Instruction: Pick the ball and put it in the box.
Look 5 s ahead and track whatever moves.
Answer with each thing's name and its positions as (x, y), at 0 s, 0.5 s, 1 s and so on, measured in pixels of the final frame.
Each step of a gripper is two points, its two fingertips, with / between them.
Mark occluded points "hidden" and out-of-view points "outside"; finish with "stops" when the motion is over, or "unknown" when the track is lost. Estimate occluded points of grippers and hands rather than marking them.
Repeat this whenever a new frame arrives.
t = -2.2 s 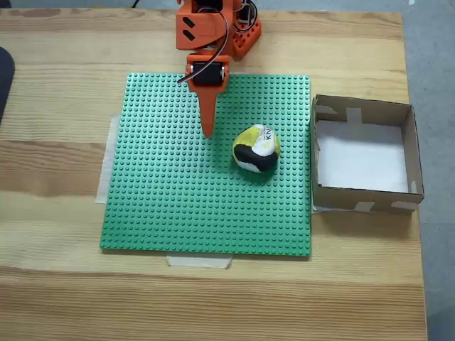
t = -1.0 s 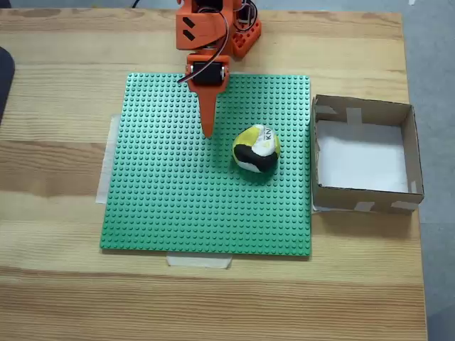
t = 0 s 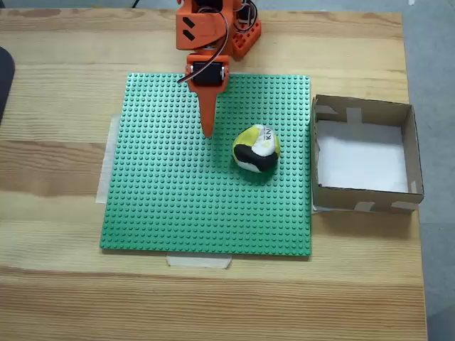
orange robot gripper: (208, 136)/(208, 132) (208, 136)/(208, 132) (207, 134)/(208, 130) (206, 126)/(206, 123) (212, 120)/(212, 115) (231, 118)/(230, 112) (251, 117)/(249, 109) (256, 143)/(248, 113) (257, 157)/(248, 121) (259, 162)/(250, 126) (261, 164)/(251, 128)

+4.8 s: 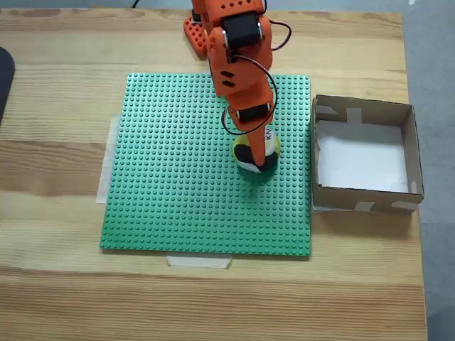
yellow, black and white ball: (256, 148) (256, 148) (257, 148) (257, 148) (256, 146) (255, 140) (262, 138) (288, 126) (314, 117) (340, 109) (365, 119)
orange robot gripper: (259, 164)/(250, 128) (263, 165)/(252, 129) (263, 163)/(253, 130) (261, 159)/(253, 130) (259, 151)/(253, 131) (257, 142)/(254, 128) (263, 139)/(259, 125) (289, 125)/(284, 112) (315, 117)/(309, 104) (342, 109)/(333, 97) (369, 119)/(358, 107)

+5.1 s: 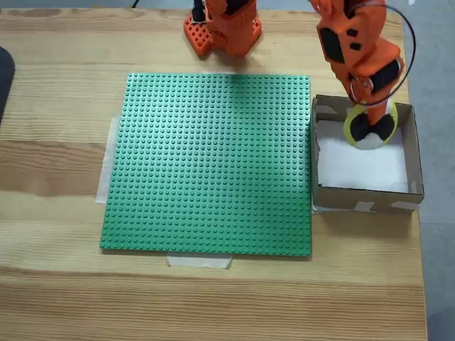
yellow, black and white ball: (370, 124) (375, 134) (376, 134) (373, 140) (370, 147) (368, 153) stops
orange robot gripper: (374, 124)/(363, 112) (378, 134)/(367, 122) (379, 134)/(368, 122) (369, 125)/(359, 113) (358, 115)/(349, 105) (348, 105)/(339, 96) (262, 117)/(260, 110) (209, 125)/(210, 120) (203, 128)/(204, 123) (206, 130)/(207, 126) (210, 132)/(210, 128)

